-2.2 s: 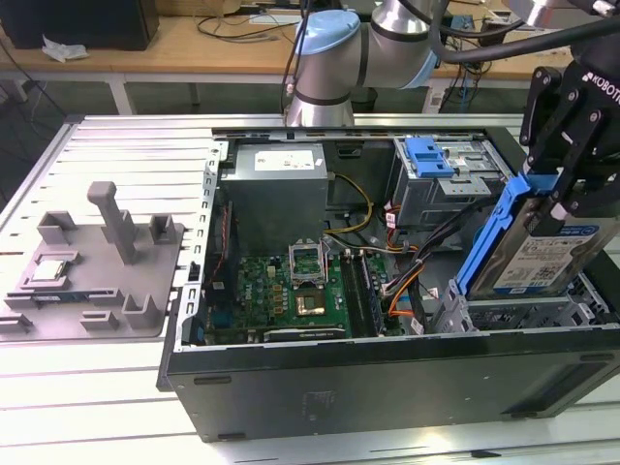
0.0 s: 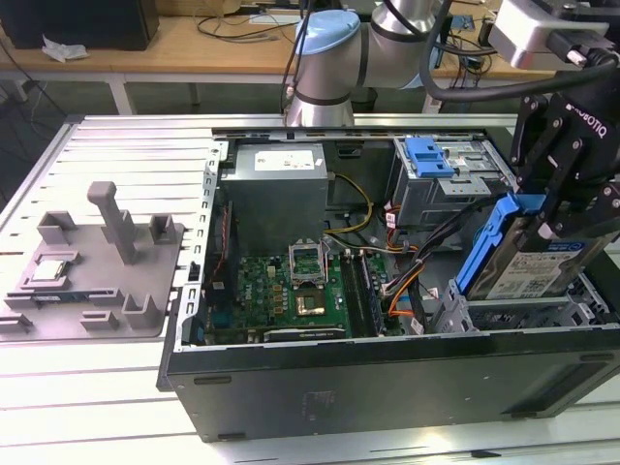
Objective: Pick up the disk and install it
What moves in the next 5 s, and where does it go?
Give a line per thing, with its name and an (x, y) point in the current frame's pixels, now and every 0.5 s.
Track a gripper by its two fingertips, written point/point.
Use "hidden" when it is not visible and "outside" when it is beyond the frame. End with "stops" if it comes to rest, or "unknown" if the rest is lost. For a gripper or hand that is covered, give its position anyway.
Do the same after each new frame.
hard drive in blue caddy: (533, 254) (533, 255) (513, 284) (498, 305) stops
gripper: (515, 223)/(528, 247) (514, 225)/(527, 248) (514, 225)/(527, 248) (513, 221)/(529, 251) (513, 221)/(529, 251) (513, 222)/(529, 251) (513, 222)/(529, 251) (511, 220)/(528, 248) (504, 208)/(521, 230) (511, 206)/(529, 228) (517, 206)/(533, 228)

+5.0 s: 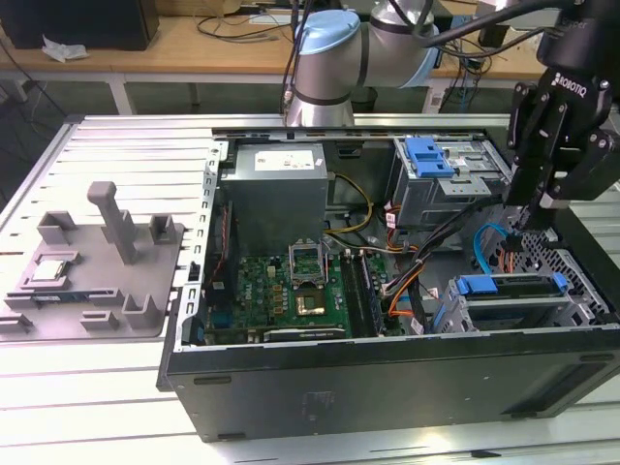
gripper: (517, 206)/(533, 228) (521, 204)/(537, 224) (532, 196)/(546, 214) (545, 196)/(559, 213) (543, 197)/(557, 213) (534, 190)/(546, 204) (530, 195)/(543, 207) (528, 201)/(539, 214) (525, 205)/(536, 218) (525, 212)/(533, 221) (522, 213)/(530, 222)

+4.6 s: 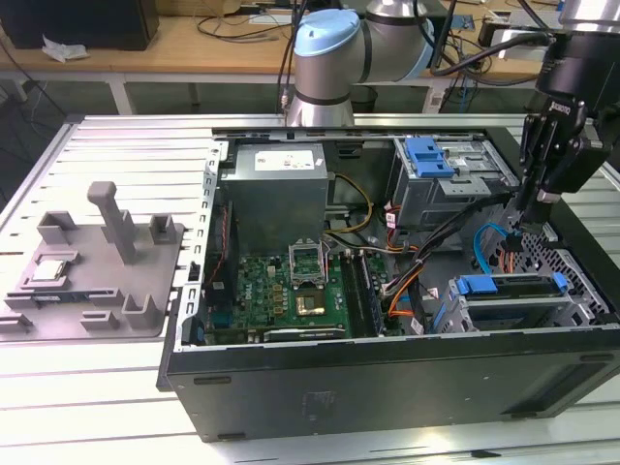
gripper: (525, 212)/(533, 222) (523, 214)/(531, 223) (528, 212)/(537, 220) (525, 217)/(534, 224) (525, 219)/(535, 226) (527, 220)/(537, 227) (526, 223)/(536, 229) stops

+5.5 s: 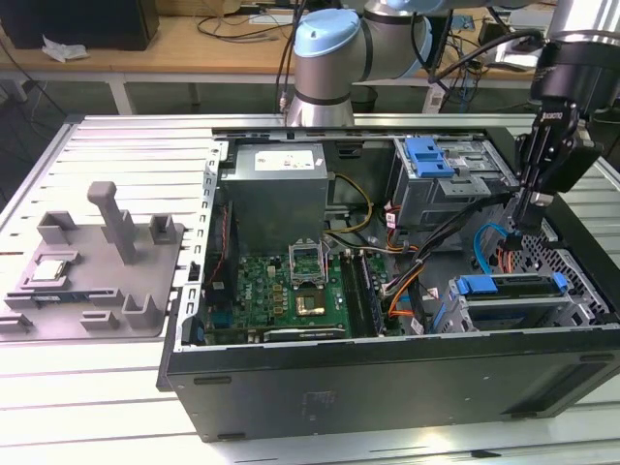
black power cable connector: (526, 227) (527, 225) (529, 226) (530, 229) (531, 230) (532, 231) (533, 232) (533, 238) (534, 244) (535, 250) (536, 252)
gripper: (525, 226)/(528, 227) (525, 221)/(527, 223) (529, 223)/(531, 225) (528, 226)/(530, 228) (531, 225)/(533, 227) (533, 223)/(535, 226) (532, 227)/(535, 230) (531, 234)/(534, 237) (532, 240)/(534, 243) (534, 246)/(536, 249) (534, 248)/(537, 251)

